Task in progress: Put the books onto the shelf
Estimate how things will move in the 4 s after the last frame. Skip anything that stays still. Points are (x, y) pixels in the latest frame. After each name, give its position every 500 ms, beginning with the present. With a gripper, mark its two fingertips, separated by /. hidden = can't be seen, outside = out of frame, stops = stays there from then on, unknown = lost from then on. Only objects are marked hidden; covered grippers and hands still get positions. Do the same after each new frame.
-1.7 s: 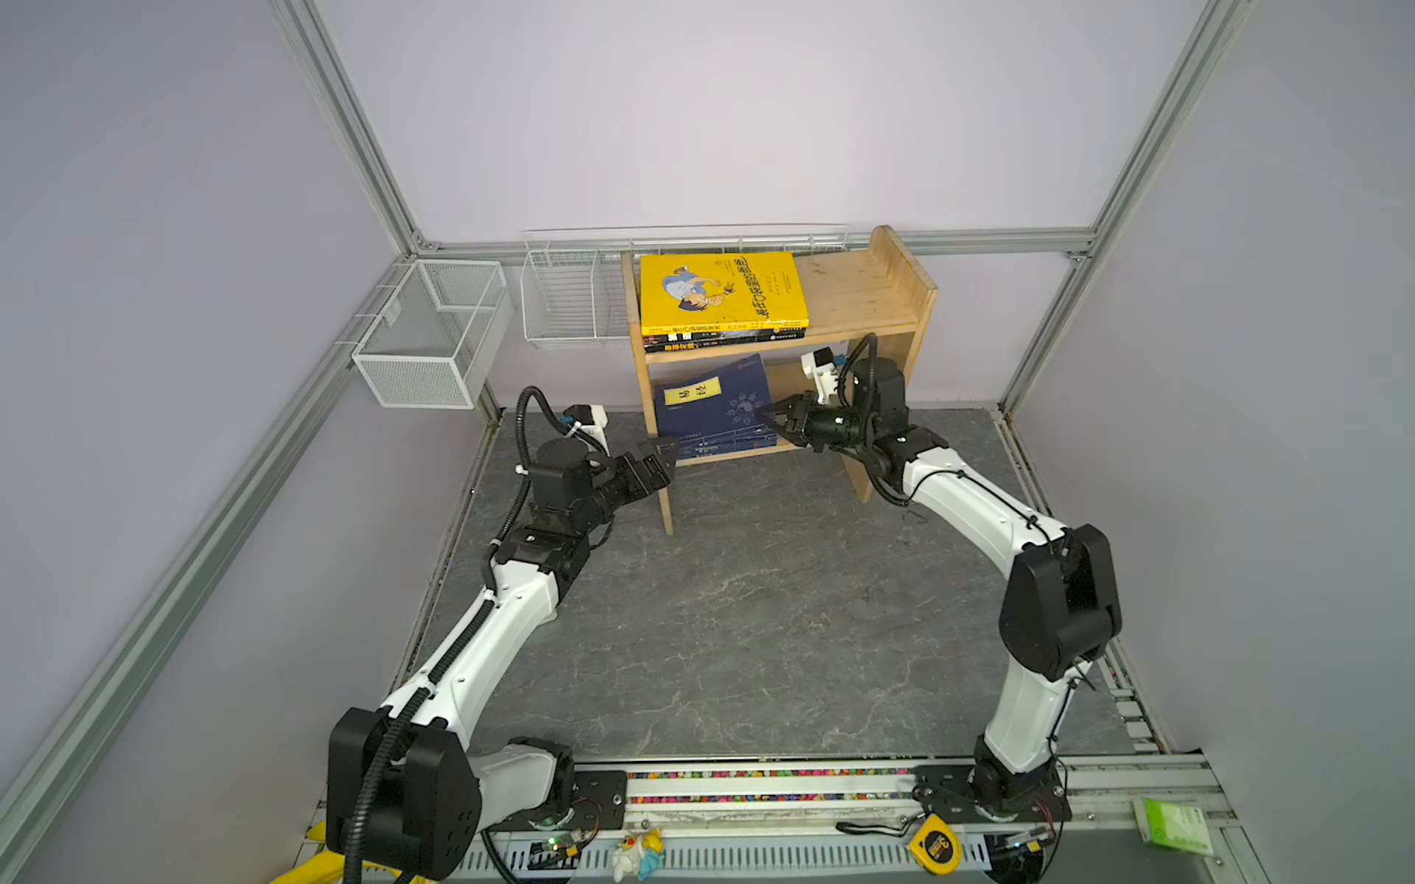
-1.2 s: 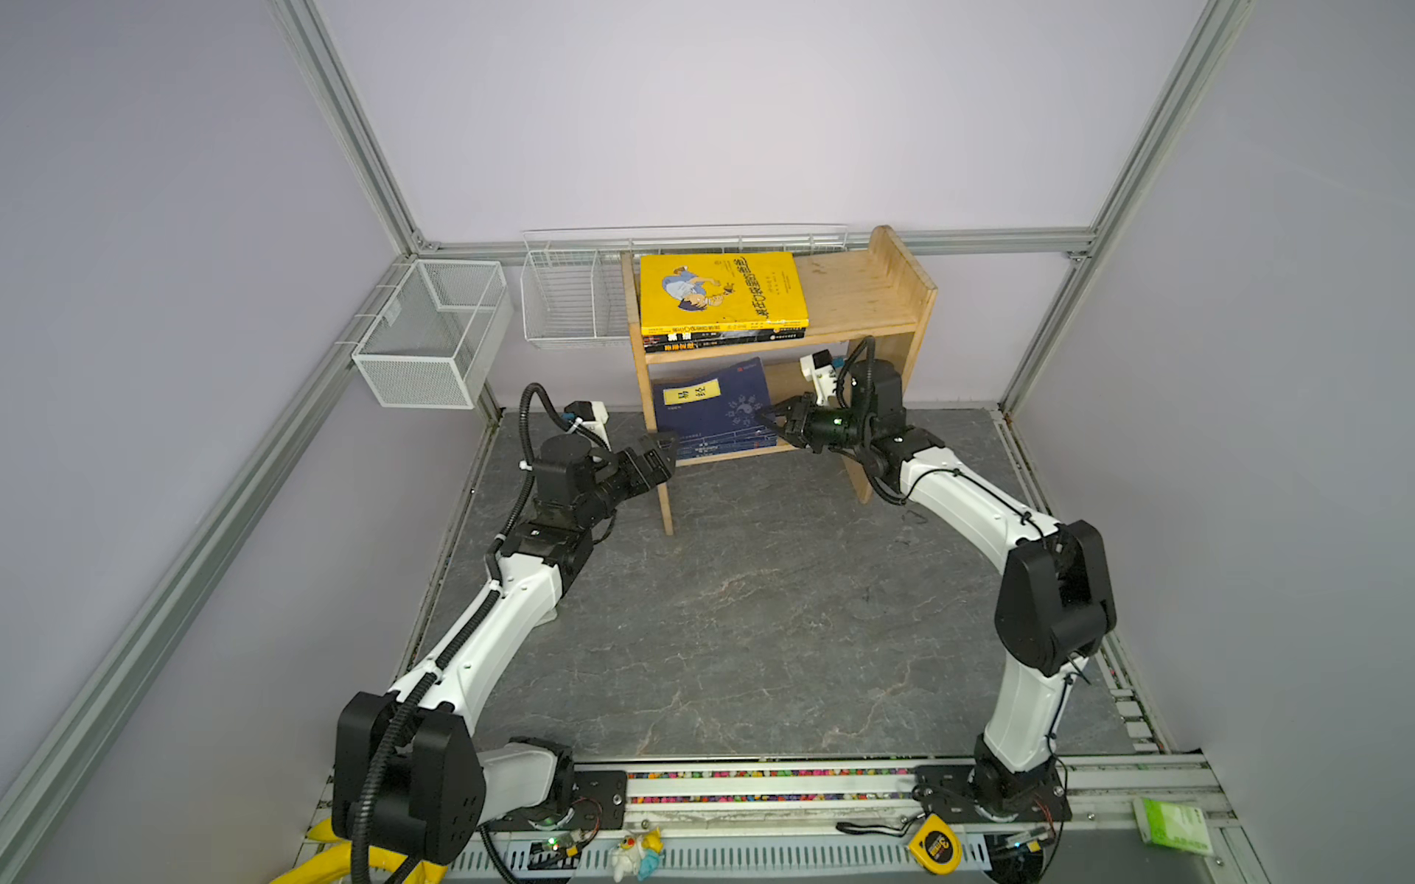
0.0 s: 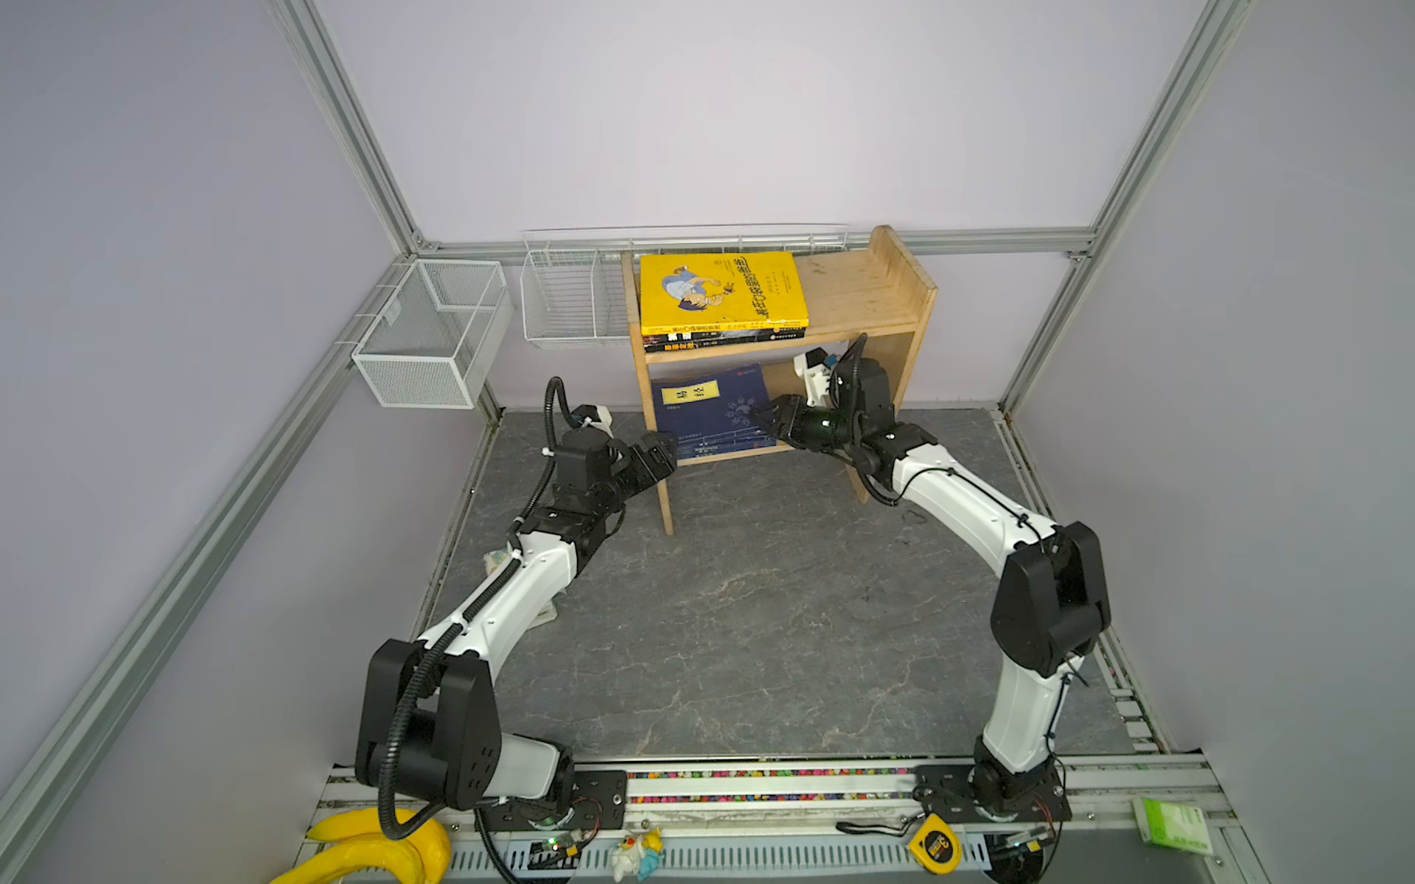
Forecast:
robot's left gripper: (632, 463)/(672, 440) (633, 463)/(673, 440) (637, 455)/(677, 434) (646, 463)/(683, 454) (576, 512)/(631, 499) (513, 541)/(574, 516) (498, 559)/(556, 533) (518, 532)/(574, 514) (520, 532)/(576, 515)
robot's right gripper: (750, 414)/(761, 420) (764, 415)/(781, 419) (766, 417)/(780, 420) (778, 415)/(806, 417) (849, 480)/(897, 479) (943, 520)/(1003, 532) (982, 542)/(1043, 564) (977, 549)/(1033, 568) (953, 537)/(1005, 550)

